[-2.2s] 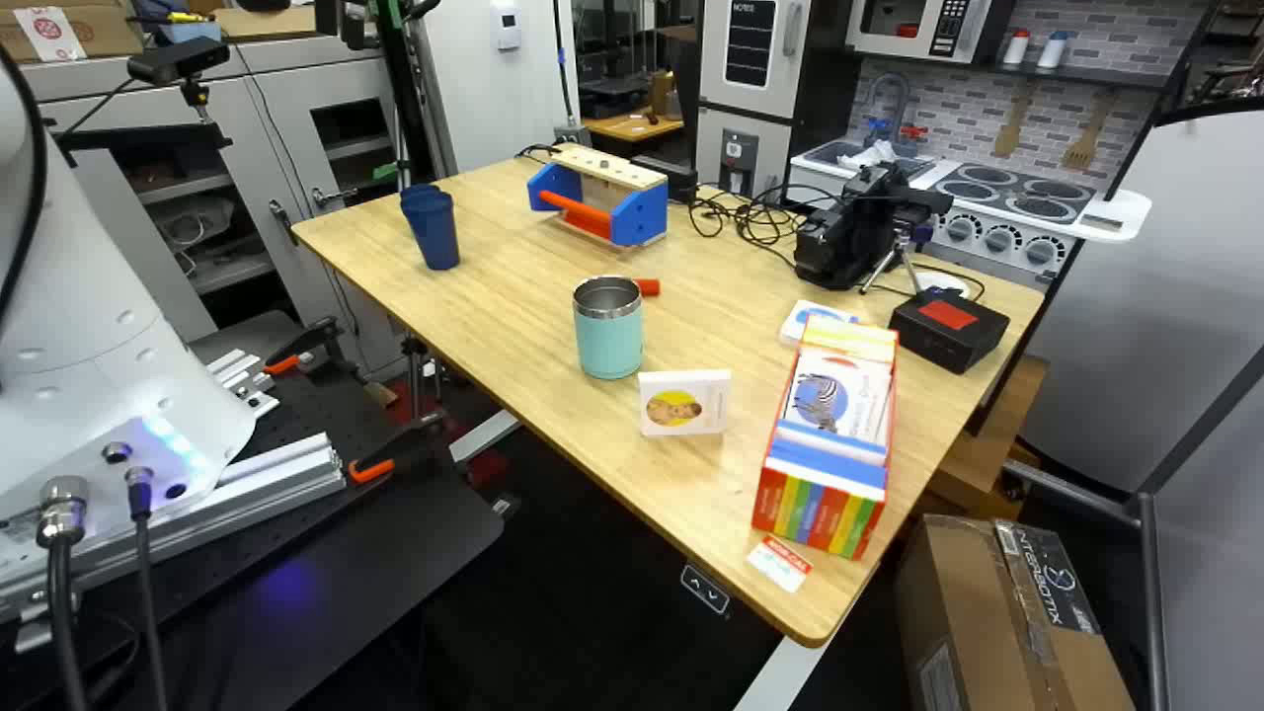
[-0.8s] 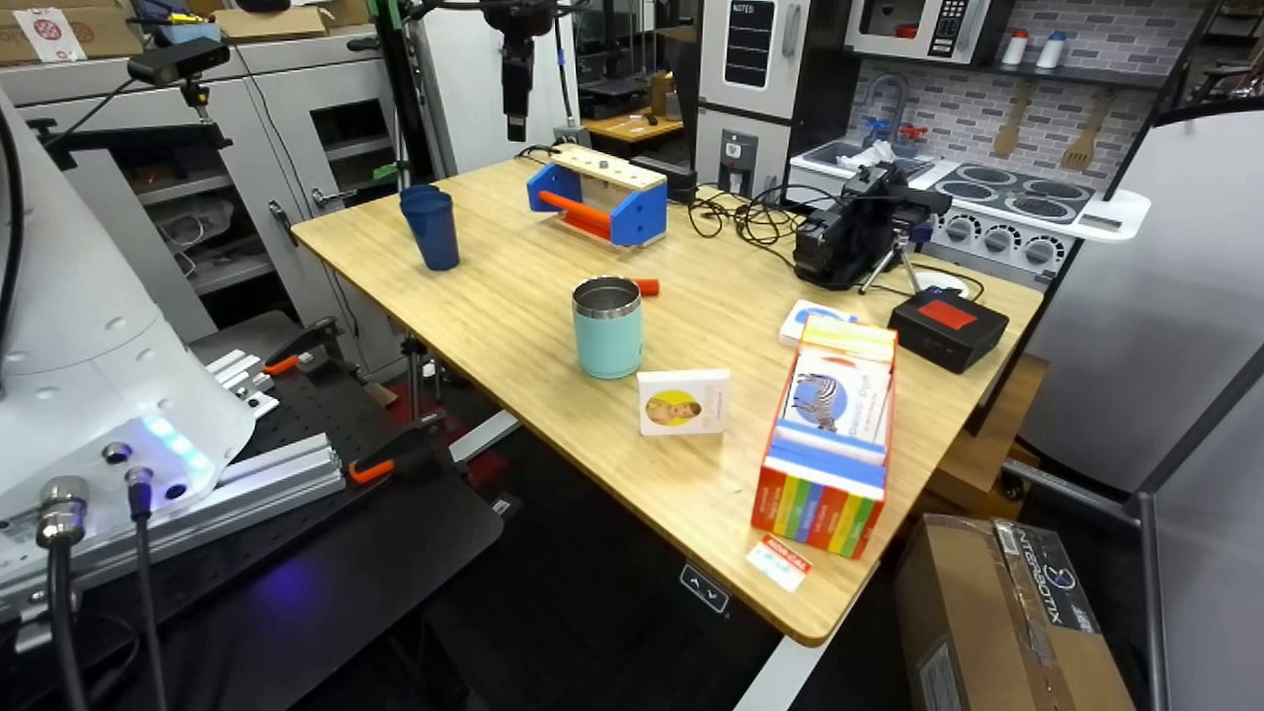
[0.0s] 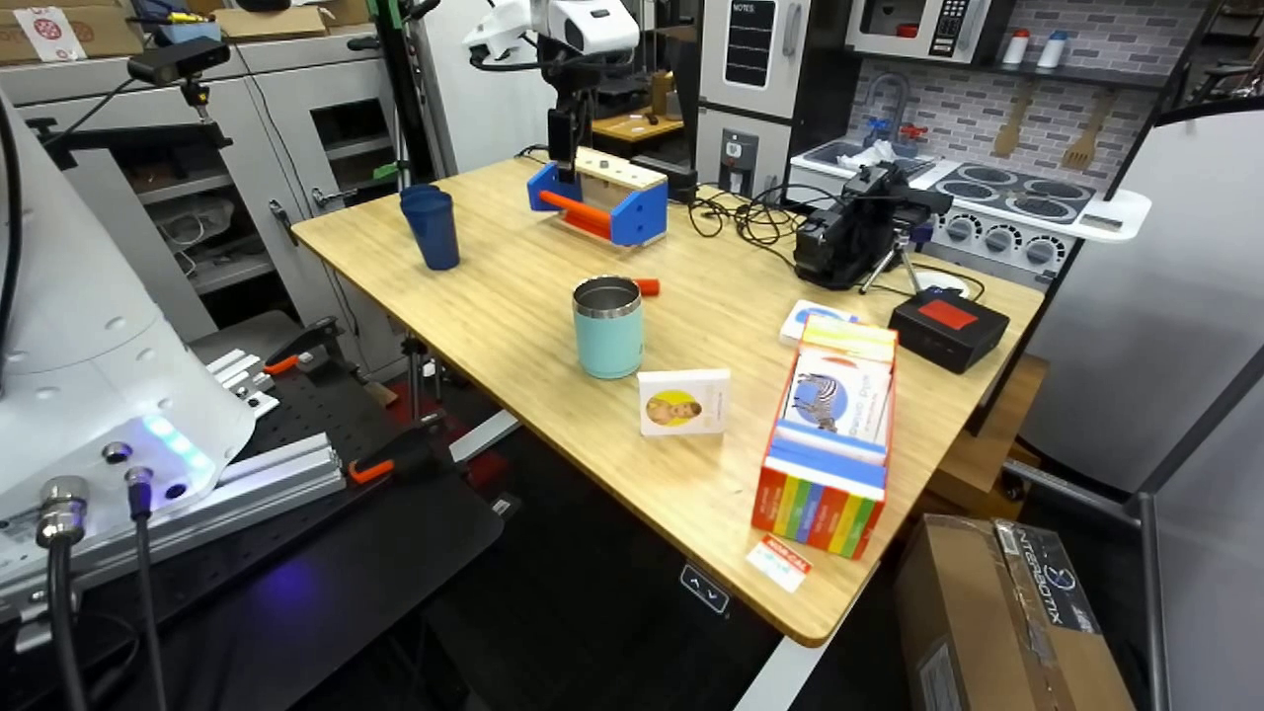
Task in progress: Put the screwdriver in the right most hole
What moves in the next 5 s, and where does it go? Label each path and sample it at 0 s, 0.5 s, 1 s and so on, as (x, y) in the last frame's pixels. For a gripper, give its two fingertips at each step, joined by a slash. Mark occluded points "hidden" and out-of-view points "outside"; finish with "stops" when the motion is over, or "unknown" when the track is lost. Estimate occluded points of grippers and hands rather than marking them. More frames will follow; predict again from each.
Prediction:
gripper: (571, 182)/(584, 148) (619, 207)/(633, 179) (634, 241)/(639, 217) (645, 261)/(643, 237) (639, 266)/(638, 242) (643, 291)/(642, 267) (652, 295)/(647, 268) (647, 306)/(639, 268) (624, 290)/(618, 253) (623, 276)/(627, 249) (637, 310)/(635, 287)

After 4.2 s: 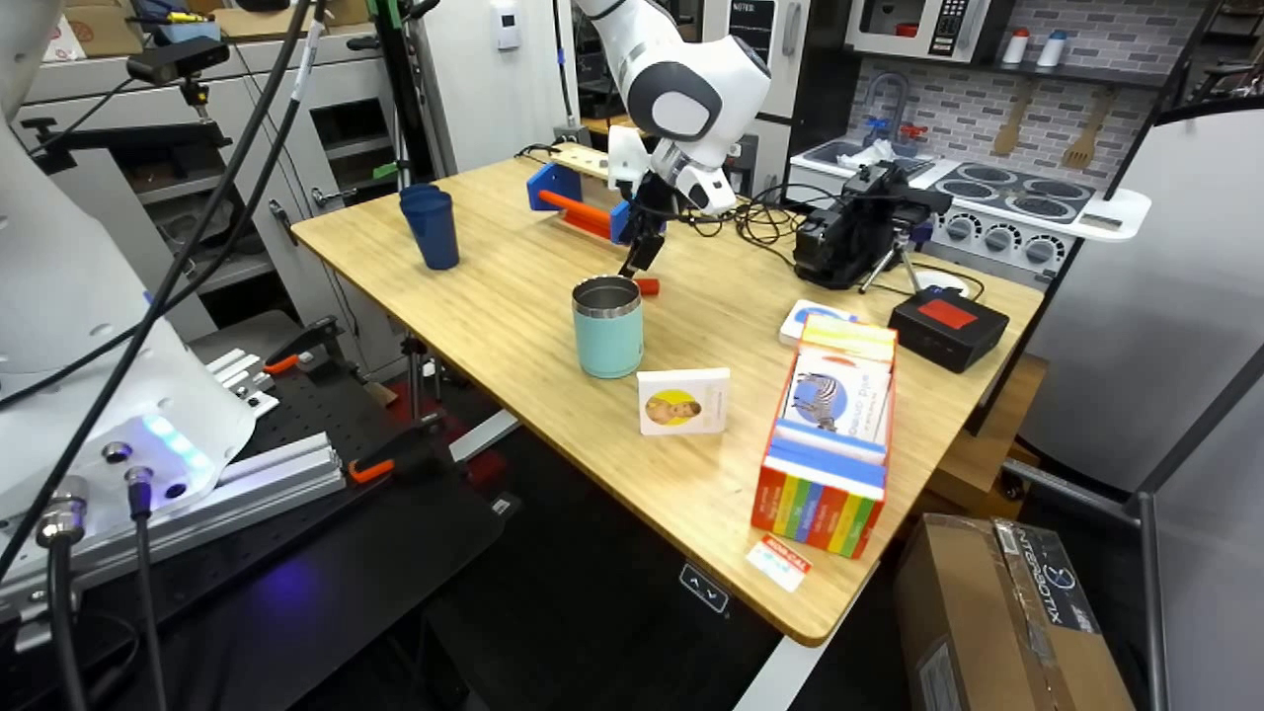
red-handled screwdriver: (628, 288) (628, 288) (628, 288) (627, 287) (626, 279) (625, 230) (634, 181) (657, 140) (660, 120) (658, 112) (655, 105)
gripper: (625, 279)/(623, 246) (621, 287)/(625, 263) (648, 309)/(643, 286) (650, 298)/(647, 287) (651, 295)/(649, 286) (651, 239)/(648, 231) (659, 173)/(659, 167) (680, 129)/(681, 126) (683, 94)/(684, 91) (680, 107)/(682, 105) (677, 104)/(679, 103)

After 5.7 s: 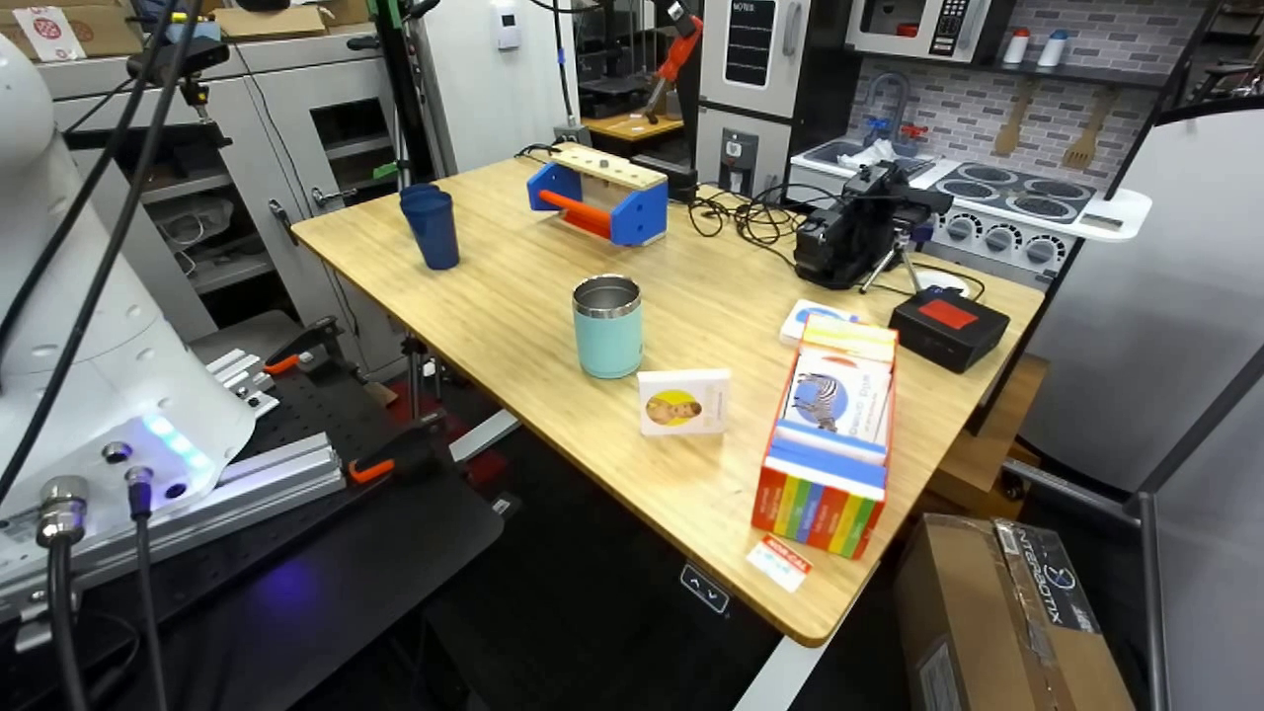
red-handled screwdriver: (673, 65) (683, 47) hidden hidden (668, 16) (616, 39) hidden (632, 43) (625, 71) (619, 106) (631, 111)
gripper: (692, 32)/(697, 39) (696, 20)/(698, 28) outside outside outside (618, 5)/(613, 7) outside outside (626, 44)/(617, 41) (630, 81)/(622, 78) (638, 80)/(630, 78)

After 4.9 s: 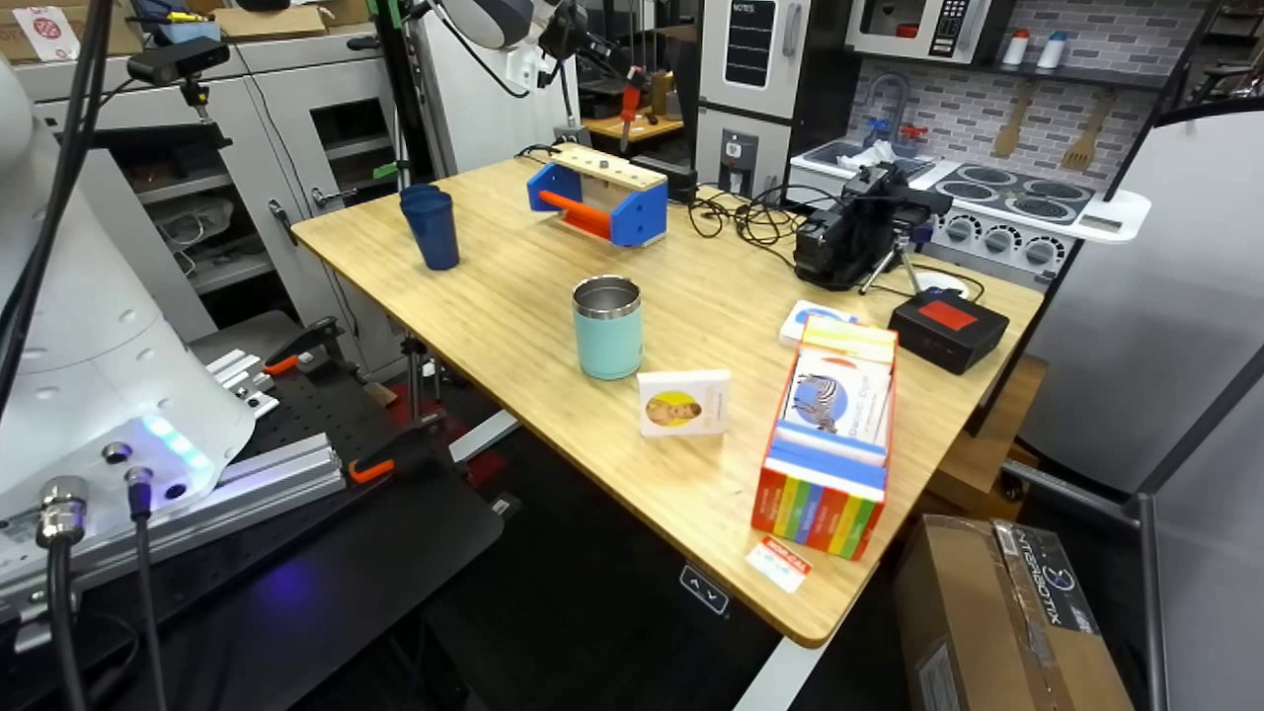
red-handled screwdriver: (630, 111) (634, 112) (637, 110) (641, 108) (641, 113) (637, 130) (638, 139) (640, 142) (642, 142) (632, 159) (632, 166)
gripper: (637, 82)/(629, 80) (642, 84)/(634, 83) (643, 83)/(635, 82) (646, 76)/(638, 75) (650, 85)/(643, 82) (641, 111)/(634, 107) (644, 115)/(637, 112) (646, 117)/(639, 114) (647, 117)/(640, 113) (652, 116)/(637, 109) (651, 118)/(626, 106)

